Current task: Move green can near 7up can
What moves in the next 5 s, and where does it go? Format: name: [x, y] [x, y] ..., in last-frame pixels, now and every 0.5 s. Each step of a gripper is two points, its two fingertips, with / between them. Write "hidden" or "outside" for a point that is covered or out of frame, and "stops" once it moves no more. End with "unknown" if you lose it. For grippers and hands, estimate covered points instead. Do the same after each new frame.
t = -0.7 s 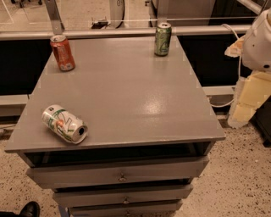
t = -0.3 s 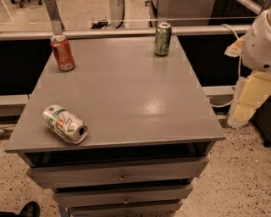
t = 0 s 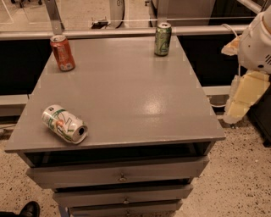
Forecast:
green soda can: [163, 39] [163, 39] [163, 39] [163, 39] [163, 39] [163, 39] [163, 39] [162, 39] [161, 39] [161, 39] [169, 32]
robot gripper: [229, 120]/[223, 51] [208, 91]/[217, 34] [194, 76]/[210, 27] [182, 68]/[204, 24] [168, 60]/[193, 24] [153, 53]/[179, 27] [149, 51]/[170, 29] [148, 47]/[165, 30] [150, 42]/[160, 32] [153, 39]/[159, 32] [160, 32]/[167, 25]

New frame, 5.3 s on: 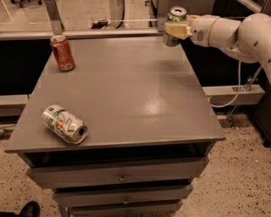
green soda can: [174, 27] [172, 30] [167, 35] [152, 54] [138, 69] [122, 87] [111, 98] [103, 103] [100, 106] [98, 108] [98, 107]
robot gripper: [166, 27]/[173, 19] [163, 30]/[170, 22] [159, 36]/[166, 27] [143, 55]/[150, 44] [130, 70]/[137, 58] [114, 89]/[120, 75] [102, 101]/[108, 85] [95, 107]/[101, 89] [91, 111]/[99, 89] [96, 120]/[102, 84] [109, 118]/[113, 73]

